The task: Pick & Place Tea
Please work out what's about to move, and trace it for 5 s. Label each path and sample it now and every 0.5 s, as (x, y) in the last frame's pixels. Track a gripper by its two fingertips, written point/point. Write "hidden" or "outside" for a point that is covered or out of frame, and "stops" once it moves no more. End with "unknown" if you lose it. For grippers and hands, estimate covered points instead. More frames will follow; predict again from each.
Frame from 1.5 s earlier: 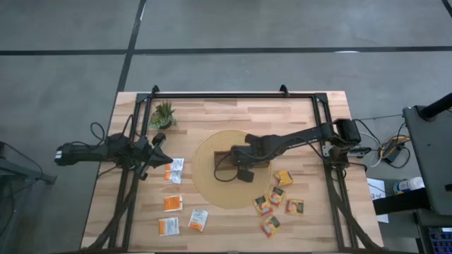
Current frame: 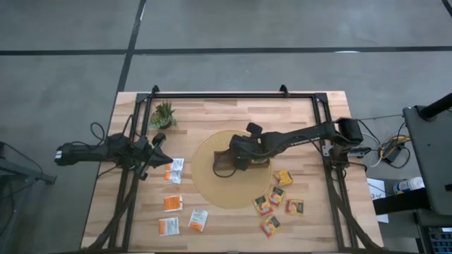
robot's right gripper: (239, 144)/(239, 144) (240, 171)/(240, 170) (245, 189)/(245, 189) (250, 199)/(250, 199) (256, 211)/(256, 211) (262, 221)/(262, 221) (266, 226)/(267, 226) (266, 221)/(266, 221) (265, 219)/(265, 219) (266, 216)/(265, 206) (267, 216)/(266, 206)

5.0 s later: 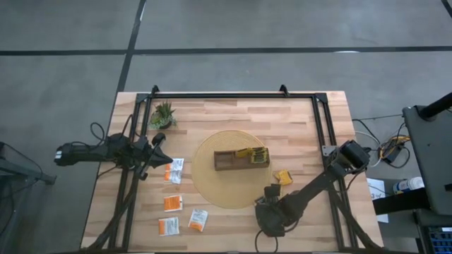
yellow and red tea packet: (263, 203) (254, 192) (246, 181) (241, 161) (242, 152) stops
robot's right gripper: (267, 216)/(266, 206) (262, 209)/(262, 208) (246, 187)/(246, 186) (243, 166)/(243, 166) (242, 156)/(242, 155) (243, 157)/(243, 157) (241, 158)/(241, 157) (241, 158)/(241, 157) (240, 161)/(243, 156) (240, 163)/(244, 156) (242, 171)/(245, 163)

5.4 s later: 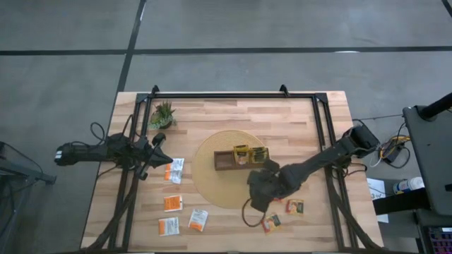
yellow and red tea packet: (275, 193) hidden hidden (274, 192) (272, 190) (265, 184) (257, 177) (251, 171) (250, 165) (248, 159) (246, 157)
robot's right gripper: (254, 189)/(257, 181) (265, 202)/(266, 194) (271, 195)/(273, 189) (278, 200)/(281, 195) (278, 200)/(278, 199) (266, 198)/(266, 198) (255, 179)/(255, 179) (254, 172)/(254, 172) (250, 164)/(250, 164) (247, 162)/(247, 162) (244, 161)/(244, 161)

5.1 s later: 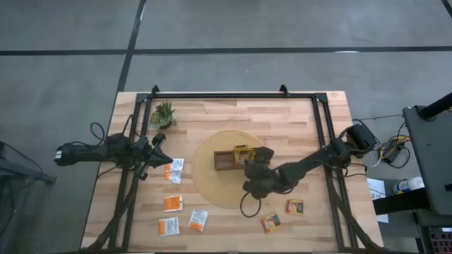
robot's right gripper: (245, 161)/(245, 161) (245, 159)/(245, 159) (243, 159)/(243, 159) (244, 158)/(244, 158) (244, 158)/(244, 158) (244, 158)/(244, 158) (246, 158)/(246, 157) (244, 161)/(247, 155) (241, 161)/(245, 154) (241, 162)/(241, 162) (236, 157)/(236, 157)

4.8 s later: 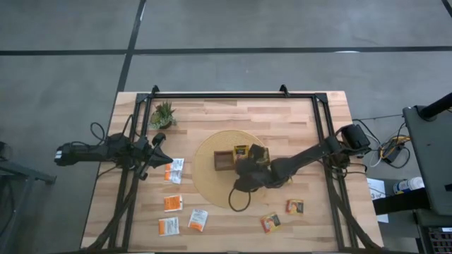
robot's right gripper: (236, 161)/(236, 161) (240, 159)/(240, 159) (239, 154)/(239, 154) (238, 157)/(238, 157) (244, 167)/(244, 167) (255, 170)/(255, 170) (257, 176)/(257, 176) (261, 185)/(261, 184) (266, 196)/(266, 196) (266, 200)/(266, 200) (271, 210)/(271, 210)

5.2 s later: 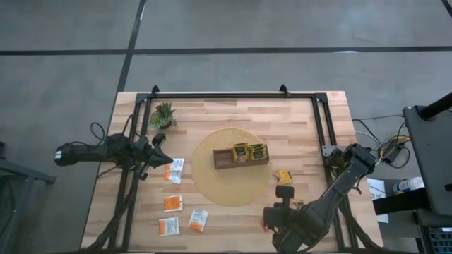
robot's right gripper: (271, 210)/(271, 210) (274, 216)/(274, 213) (271, 227)/(271, 215) (271, 230)/(272, 218) (276, 226)/(279, 216) (275, 226)/(280, 217) (280, 216)/(280, 215) (275, 202)/(275, 202) (259, 177)/(259, 177) (248, 159)/(248, 159) (238, 153)/(238, 153)

